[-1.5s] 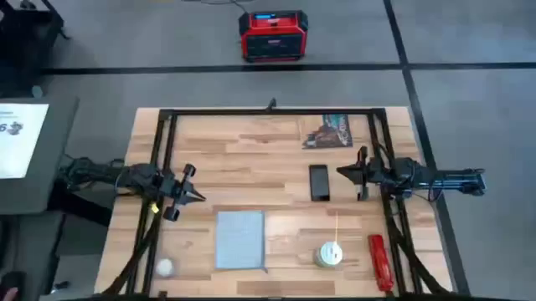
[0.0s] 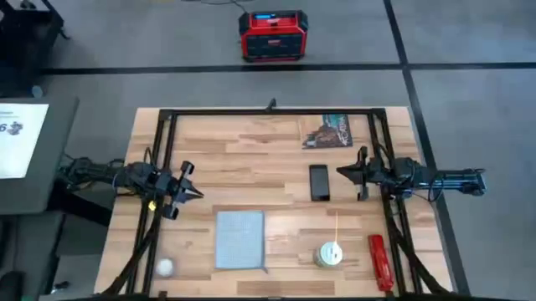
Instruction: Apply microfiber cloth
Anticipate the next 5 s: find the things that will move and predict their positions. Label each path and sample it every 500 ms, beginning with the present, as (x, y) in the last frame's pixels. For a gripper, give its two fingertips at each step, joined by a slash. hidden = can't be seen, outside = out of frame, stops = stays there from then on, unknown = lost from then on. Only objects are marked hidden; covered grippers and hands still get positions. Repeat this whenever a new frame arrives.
left gripper: (204, 196)/(204, 195) (228, 190)/(228, 187) (252, 183)/(252, 180) (276, 177)/(277, 175) (300, 173)/(301, 171) (308, 175)/(315, 170) (309, 181)/(327, 173) (309, 181)/(327, 177) (308, 181)/(325, 178) (305, 181)/(323, 178) (301, 181)/(318, 178)

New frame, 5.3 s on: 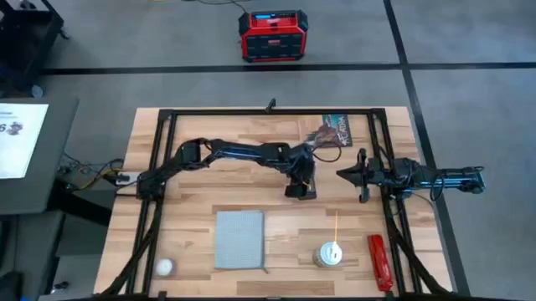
black smartphone: (307, 181) (301, 182) (295, 183) (289, 183) (289, 183) (289, 183) (289, 183) (287, 184) (283, 185) (278, 187) (275, 187)
left gripper: (297, 181)/(314, 178) (289, 183)/(301, 181) (281, 185)/(288, 183) (273, 187)/(275, 186) (271, 183)/(273, 181) (271, 189)/(273, 186) (276, 187)/(278, 185) (278, 185)/(280, 178) (278, 184)/(279, 173) (271, 186)/(269, 175) (271, 187)/(270, 176)
right gripper: (337, 171)/(337, 173) (332, 169)/(332, 171) (328, 167)/(328, 169) (324, 165)/(324, 166) (316, 171)/(316, 173) (301, 178)/(301, 181) (307, 181)/(306, 184) (298, 183)/(297, 186) (291, 184)/(290, 187) (291, 184)/(290, 187) (286, 183)/(286, 187)

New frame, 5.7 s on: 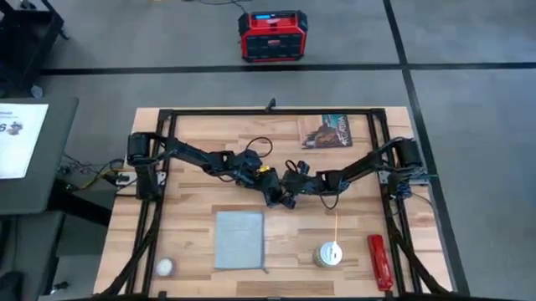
black smartphone: (271, 186) (272, 182) (273, 191) (276, 173) (278, 158) (277, 153) (278, 158) (279, 165) (280, 173) (281, 181) (281, 183)
left gripper: (271, 188)/(271, 176) (270, 186)/(273, 177) (269, 191)/(273, 185) (271, 178)/(272, 174) (278, 161)/(278, 158) (281, 156)/(281, 154) (281, 162)/(281, 159) (282, 168)/(282, 166) (283, 176)/(283, 174) (284, 185)/(284, 182) (284, 186)/(284, 184)
right gripper: (280, 182)/(279, 186) (280, 181)/(279, 185) (275, 176)/(274, 180) (291, 162)/(291, 165) (303, 153)/(303, 156) (344, 174)/(344, 176) (342, 230)/(341, 232) (339, 263)/(338, 265) (336, 261)/(336, 264) (334, 260)/(333, 262) (332, 254)/(330, 256)

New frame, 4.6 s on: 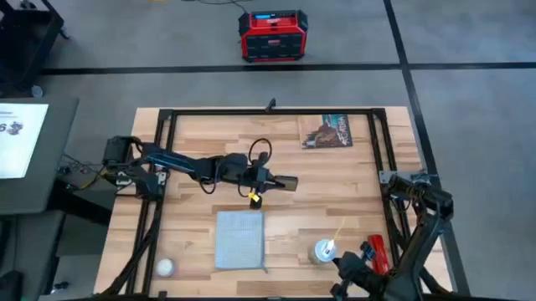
black smartphone: (281, 183) (281, 183) (281, 183) (281, 183) (281, 172) (281, 166) (281, 169) (281, 174) (281, 177) stops
spray can with straw: (322, 252) (319, 249) (316, 247) (310, 245) stops
left gripper: (284, 186)/(284, 184) (284, 186)/(284, 184) (284, 186)/(284, 184) (284, 186)/(284, 184) (285, 176)/(285, 174) (285, 170)/(285, 168) (286, 173)/(286, 170) (286, 178)/(286, 176) (286, 180)/(286, 178) stops
right gripper: (333, 259)/(332, 262) (331, 253)/(330, 255) (329, 246)/(327, 248) (324, 241)/(323, 243) (323, 236)/(321, 238) (323, 221)/(322, 224) (317, 216)/(314, 219) (317, 220)/(311, 227) (317, 224)/(308, 233) (318, 228)/(305, 238) (318, 229)/(305, 240)

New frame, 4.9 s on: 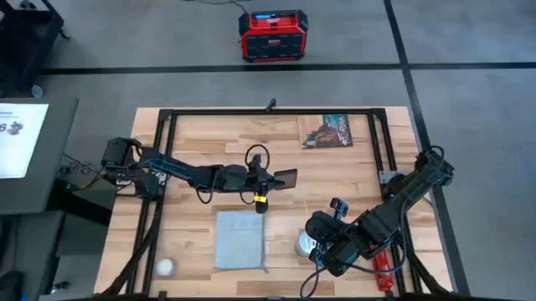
black smartphone: (281, 180) (281, 181) (281, 181) (280, 180) (280, 179) (282, 180) (289, 181) (295, 183) (294, 184) (287, 183) (281, 183)
left gripper: (285, 184)/(285, 181) (284, 184)/(284, 181) (284, 184)/(284, 181) (283, 184)/(283, 181) (283, 184)/(283, 181) (285, 184)/(285, 182) (291, 186)/(291, 183) (296, 187)/(296, 184) (295, 187)/(295, 185) (289, 187)/(289, 184) (284, 187)/(283, 184)

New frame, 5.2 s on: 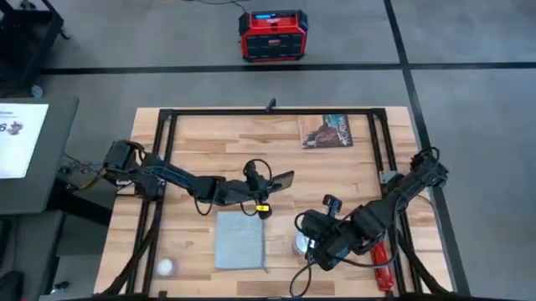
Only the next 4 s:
black smartphone: (279, 182) (278, 184) (276, 185) (276, 187) (274, 187) (269, 186) (266, 187) (264, 187) (250, 182)
left gripper: (281, 186)/(281, 184) (280, 188)/(279, 186) (279, 190)/(278, 187) (278, 191)/(277, 188) (276, 191)/(275, 189) (271, 191)/(270, 188) (269, 191)/(268, 189) (267, 191)/(266, 188) (253, 186)/(252, 183)

